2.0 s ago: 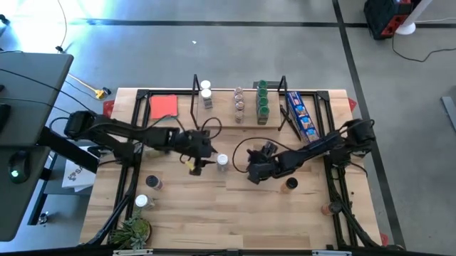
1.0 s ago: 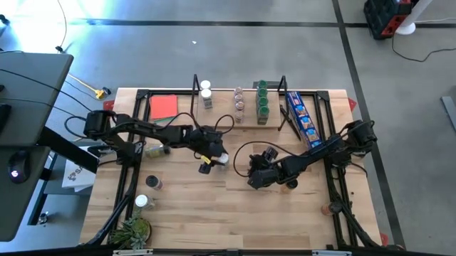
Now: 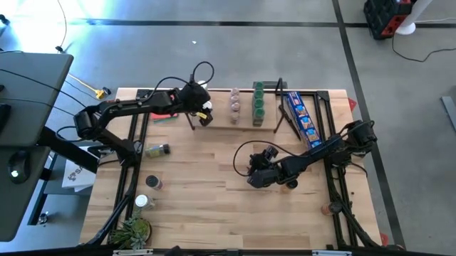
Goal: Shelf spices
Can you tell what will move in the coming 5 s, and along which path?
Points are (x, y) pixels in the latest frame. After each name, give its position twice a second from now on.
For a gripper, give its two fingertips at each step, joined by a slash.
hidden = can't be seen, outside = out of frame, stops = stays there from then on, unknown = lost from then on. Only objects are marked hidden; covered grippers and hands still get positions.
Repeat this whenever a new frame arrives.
robot's left gripper: (206, 101)/(211, 109) (206, 97)/(212, 107) (213, 104)/(217, 110) (216, 107)/(218, 113) (199, 102)/(200, 106) (196, 102)/(197, 103) (197, 103)/(197, 103) (201, 101)/(201, 101) (200, 104)/(200, 104) (201, 101)/(201, 101) (202, 106)/(202, 106)
robot's right gripper: (247, 167)/(254, 155) (247, 167)/(254, 155) (246, 164)/(254, 152) (246, 164)/(253, 153) (243, 162)/(250, 150) (236, 162)/(243, 150) stops

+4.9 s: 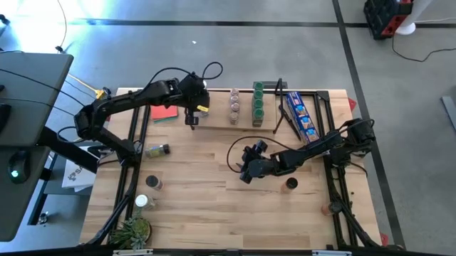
white-capped spice jar: (145, 202) (145, 202) (145, 202) hidden hidden hidden hidden hidden hidden hidden (200, 115)
robot's left gripper: (203, 104)/(203, 104) (184, 135)/(184, 135) (147, 183)/(147, 183) (138, 196)/(145, 207) (137, 193)/(146, 205) (139, 197)/(144, 205) (164, 184)/(168, 192) (190, 121)/(192, 129) (196, 111)/(197, 120) (195, 104)/(195, 117) (197, 101)/(197, 114)
robot's right gripper: (236, 163)/(243, 151) (230, 166)/(235, 153) (222, 157)/(227, 143) (222, 160)/(226, 145) (222, 160)/(226, 145) (222, 161)/(226, 146) (230, 158)/(235, 144) (237, 155)/(244, 141) (237, 153)/(244, 139) (237, 153)/(244, 140) (232, 150)/(239, 137)

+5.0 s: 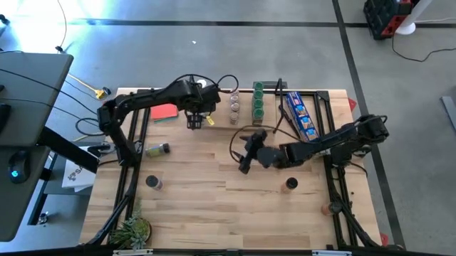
robot's left gripper: (197, 101)/(197, 114) (189, 99)/(194, 113) (186, 102)/(192, 117) (183, 106)/(188, 121) (189, 100)/(193, 108) (185, 113)/(186, 117) (166, 133)/(167, 137) (161, 138)/(163, 149) (158, 141)/(161, 152) (162, 144)/(164, 152) (168, 146)/(169, 152)
robot's right gripper: (232, 150)/(239, 137) (216, 120)/(219, 112) (207, 104)/(207, 104) (208, 108)/(208, 108) (218, 107)/(218, 107) (251, 135)/(251, 135) (245, 143)/(245, 143) (245, 144)/(245, 144) (245, 146)/(245, 146) (245, 151)/(245, 151) (245, 151)/(245, 151)

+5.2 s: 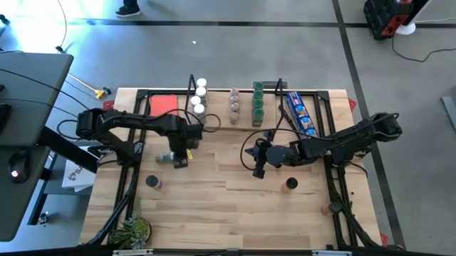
black-capped jar of green spice: (167, 158) (167, 161) (170, 159) (190, 156) (217, 155) (217, 155) hidden hidden hidden hidden hidden
robot's left gripper: (180, 154)/(181, 159) (173, 156)/(173, 162) (172, 150)/(172, 162) (196, 161)/(195, 168) (227, 149)/(228, 159) (226, 154)/(226, 164) (221, 156)/(220, 168) (207, 153)/(208, 164) (205, 151)/(207, 162) (201, 152)/(202, 165) (193, 148)/(195, 160)
robot's right gripper: (245, 151)/(245, 151) (244, 150)/(244, 150) (244, 150)/(244, 150) (239, 152)/(239, 152) (235, 149)/(236, 145) (226, 155)/(228, 143) (217, 163)/(217, 151) (216, 164)/(215, 152) (217, 164)/(217, 155) (210, 136)/(211, 127) (213, 84)/(217, 77)

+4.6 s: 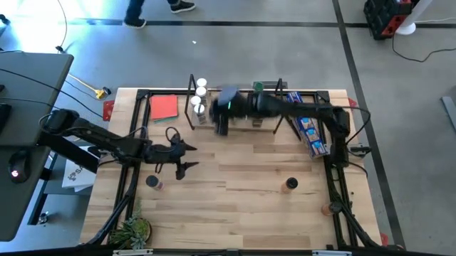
robot's left gripper: (197, 150)/(199, 162) (192, 148)/(195, 160) (192, 148)/(196, 160) (192, 148)/(196, 160) (177, 151)/(179, 165) (143, 181)/(146, 194) (141, 177)/(147, 189) (151, 176)/(158, 188) (156, 178)/(160, 187) (198, 144)/(201, 154) (217, 100)/(218, 108)
robot's right gripper: (210, 119)/(212, 110) (214, 85)/(217, 78) (214, 91)/(217, 85) (212, 90)/(217, 81) (217, 108)/(219, 95) (220, 147)/(219, 132) (239, 164)/(239, 150) (242, 166)/(243, 152) (242, 166)/(243, 152) (254, 159)/(257, 146) (259, 168)/(262, 154)

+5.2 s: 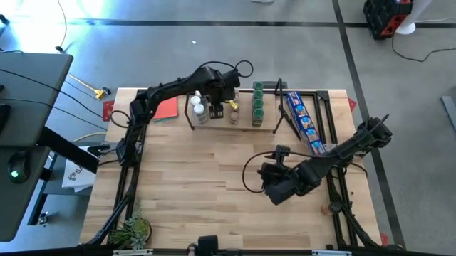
black-capped jar of orange spice: hidden hidden hidden (289, 186) hidden (227, 137) hidden hidden hidden hidden hidden
robot's left gripper: (215, 98)/(216, 108) (216, 93)/(217, 104) (219, 97)/(220, 109) (208, 112)/(211, 125) (192, 124)/(197, 136) (180, 127)/(186, 140) (177, 140)/(183, 153) stops
robot's right gripper: (261, 170)/(264, 157) (261, 170)/(265, 156) (268, 174)/(271, 160) (294, 189)/(295, 175) (288, 190)/(290, 178) (249, 162)/(251, 152) (219, 130)/(221, 121) (217, 123)/(220, 115) (214, 121)/(218, 111) (212, 117)/(216, 106) (215, 130)/(213, 118)

